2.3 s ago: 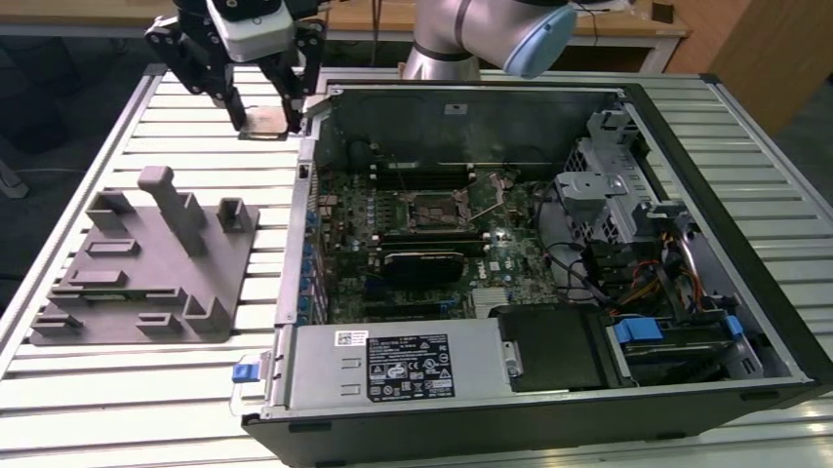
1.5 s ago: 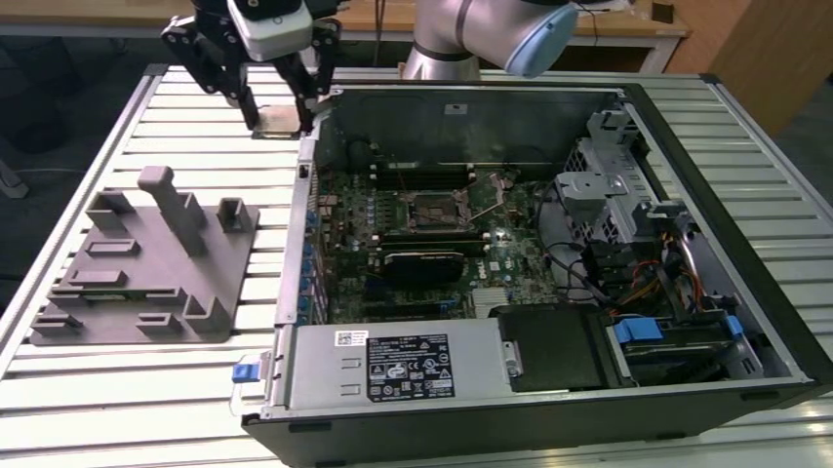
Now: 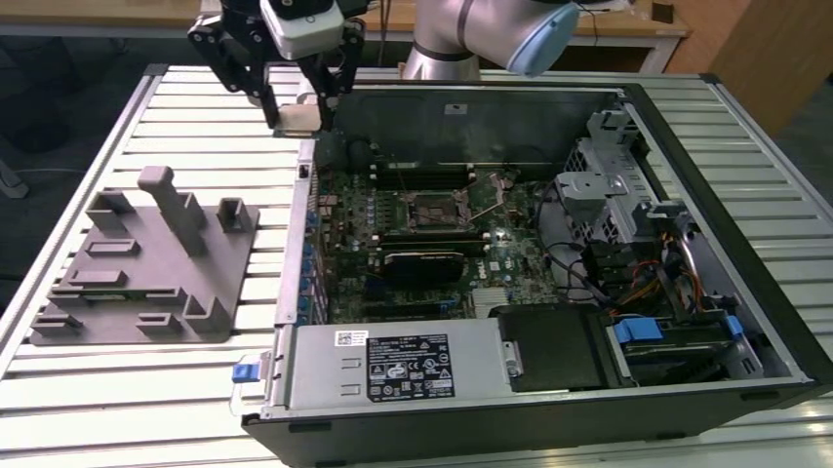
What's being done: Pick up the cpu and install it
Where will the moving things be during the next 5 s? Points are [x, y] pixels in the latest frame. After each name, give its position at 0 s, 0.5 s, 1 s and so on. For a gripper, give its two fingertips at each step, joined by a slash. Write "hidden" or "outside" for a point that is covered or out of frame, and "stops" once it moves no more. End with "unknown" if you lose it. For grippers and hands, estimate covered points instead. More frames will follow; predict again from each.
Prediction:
square silver CPU: [298, 120] [306, 119] [314, 118] [322, 118] [330, 117] [340, 117] [352, 116] [364, 116] [376, 115] [387, 114] [396, 113]
gripper: [324, 124]/[279, 123] [330, 124]/[285, 123] [336, 123]/[291, 122] [343, 123]/[298, 122] [353, 123]/[308, 122] [364, 122]/[319, 121] [376, 121]/[331, 120] [388, 120]/[344, 120] [398, 120]/[354, 119] [409, 119]/[365, 118] [419, 119]/[375, 118]

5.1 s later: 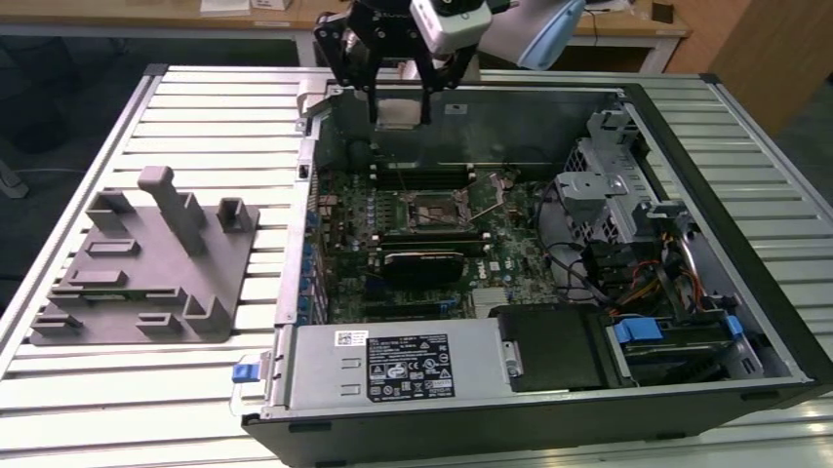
square silver CPU: [398, 113] [408, 113] [417, 113] [426, 113] [435, 112] [440, 113] [440, 114] [440, 122] [440, 128] [439, 134] [439, 141]
gripper: [421, 119]/[377, 118] [430, 118]/[386, 117] [439, 118]/[396, 117] [448, 118]/[405, 117] [457, 117]/[414, 116] [461, 117]/[417, 116] [460, 120]/[417, 119] [460, 127]/[418, 126] [460, 134]/[418, 133] [460, 140]/[419, 140] [459, 146]/[419, 145]

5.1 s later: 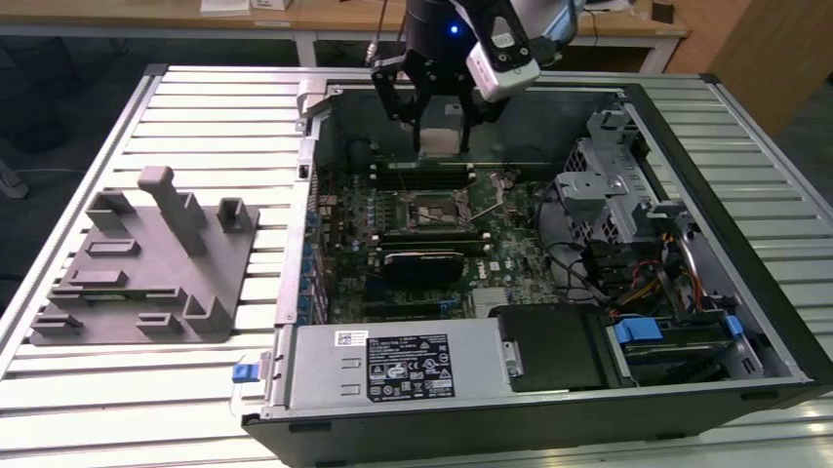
square silver CPU: [439, 142] [439, 145] [438, 149] [436, 153] [436, 158] [435, 163] stops
gripper: [459, 147]/[418, 146] [457, 152]/[418, 151] [456, 154]/[417, 154] [454, 157]/[416, 157] [453, 162]/[416, 161] [452, 166]/[415, 165] [451, 170]/[415, 169] stops

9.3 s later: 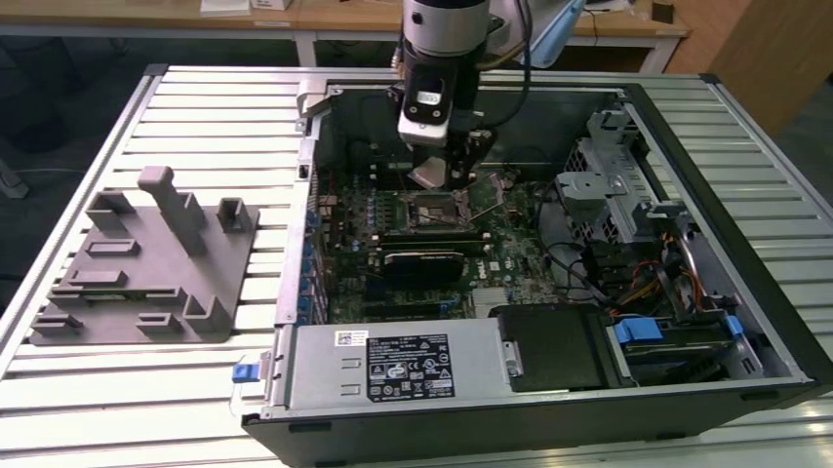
gripper: [449, 186]/[422, 168] [448, 187]/[423, 168] [446, 189]/[424, 168] [445, 190]/[426, 168] [443, 191]/[427, 168] [442, 193]/[428, 169] [440, 195]/[429, 170] [438, 196]/[430, 171] stops

